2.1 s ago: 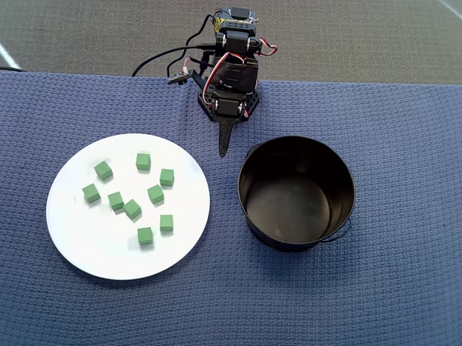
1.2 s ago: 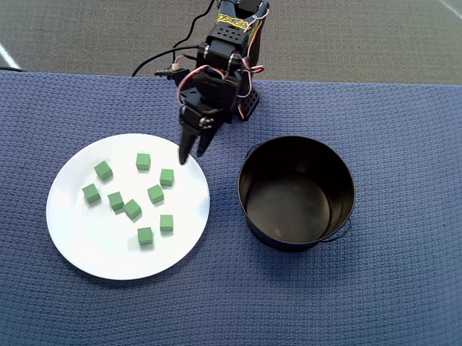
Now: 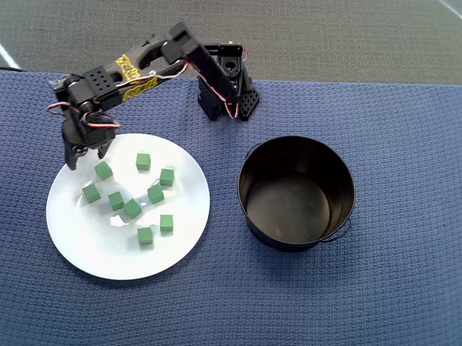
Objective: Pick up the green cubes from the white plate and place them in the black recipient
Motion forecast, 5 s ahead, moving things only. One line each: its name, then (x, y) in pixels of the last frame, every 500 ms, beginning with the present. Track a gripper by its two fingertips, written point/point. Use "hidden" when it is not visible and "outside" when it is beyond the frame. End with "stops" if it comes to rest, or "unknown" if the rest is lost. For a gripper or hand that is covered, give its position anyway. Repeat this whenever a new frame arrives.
green cube: (91, 193) (91, 193) (91, 193) (91, 193) (97, 179) (172, 184) (264, 195) (289, 196) (282, 200) stops
gripper: (97, 161)/(82, 168) (98, 174)/(83, 182) (97, 186)/(82, 194) (95, 190)/(85, 196) (99, 186)/(96, 188) (139, 163)/(137, 165) (258, 196)/(258, 198) (296, 185)/(297, 188) (255, 187)/(253, 196) (138, 163)/(138, 163) (110, 159)/(110, 159)

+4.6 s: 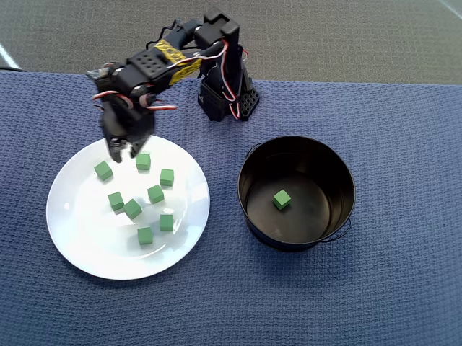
green cube: (103, 171) (103, 171) (103, 171) (103, 171) (105, 163) (188, 164) (258, 175) (271, 203) (274, 223) stops
gripper: (130, 159)/(130, 159) (107, 160)/(107, 160) (112, 158)/(89, 172) (111, 168)/(96, 181) (108, 166)/(106, 168) (162, 158)/(160, 159) (269, 173)/(269, 175) (270, 179)/(275, 204) (194, 166)/(177, 187) (139, 156)/(110, 162) (139, 161)/(111, 161)

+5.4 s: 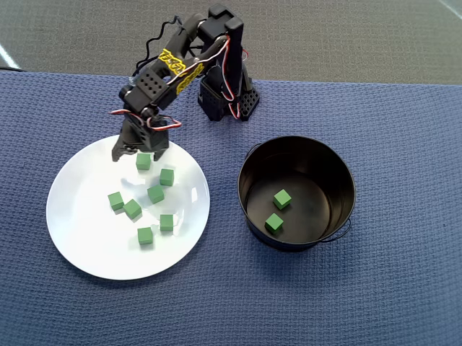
green cube: (143, 161) (144, 160) (145, 159) (150, 151) (213, 164) (287, 193) (309, 208) (323, 217) stops
gripper: (153, 162)/(125, 164) (150, 164)/(127, 165) (149, 166)/(147, 166) (149, 149)/(146, 149) (223, 174)/(222, 176) (290, 187)/(290, 189) (259, 191)/(254, 203) (165, 171)/(142, 174) (176, 178)/(151, 178) (184, 179)/(160, 180) (180, 177)/(160, 176)

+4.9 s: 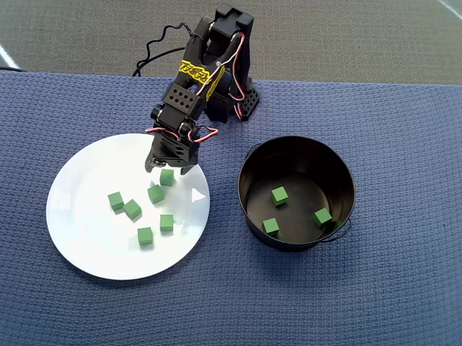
green cube: (167, 177) (167, 177) (173, 169) (203, 161) (261, 195) (256, 193) (269, 182) stops
gripper: (181, 176)/(160, 176) (178, 180)/(164, 180) (175, 169)/(172, 169) (210, 158)/(208, 159) (268, 196)/(267, 198) (274, 194)/(270, 206) (183, 183)/(180, 185) (132, 204)/(128, 210) (116, 217)/(116, 229) (142, 225)/(145, 238) (141, 228)/(143, 238)

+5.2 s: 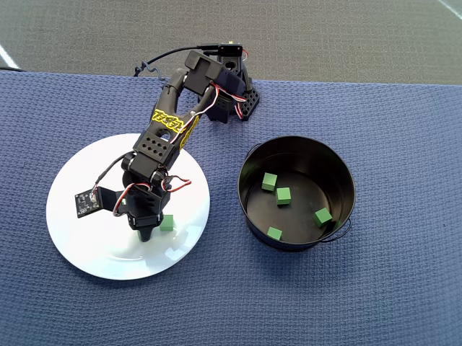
green cube: (144, 234) (172, 214) (248, 163) (261, 195) (269, 214) stops
green cube: (167, 223) (167, 223) (167, 223) (167, 223) (167, 223) (167, 223) (167, 223) hidden (163, 222) (205, 187) (267, 186)
gripper: (140, 229)/(141, 234) (141, 219)/(140, 222) (240, 164)/(241, 166) (279, 164)/(285, 175) (221, 176)/(219, 181) (159, 206)/(156, 217) (163, 213)/(158, 239) (173, 221)/(171, 240) (168, 222)/(167, 224) (210, 185)/(209, 187) (278, 182)/(279, 184)

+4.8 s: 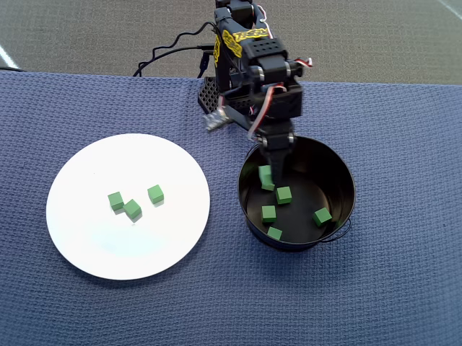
green cube: (268, 174) (266, 203) (268, 198) (269, 193) stops
green cube: (116, 201) (116, 201) (116, 201) (116, 201) (116, 201) (116, 201) (116, 201) (113, 193) (108, 182) (186, 176) (259, 170)
gripper: (270, 175)/(271, 177) (276, 181)/(284, 198) (186, 181)/(183, 194) (136, 180)/(114, 190) (122, 187)/(96, 196) (119, 192)/(94, 200) (125, 200)/(102, 209) (122, 205)/(115, 207) (117, 195)/(114, 196) (173, 178)/(170, 179) (275, 170)/(275, 171)

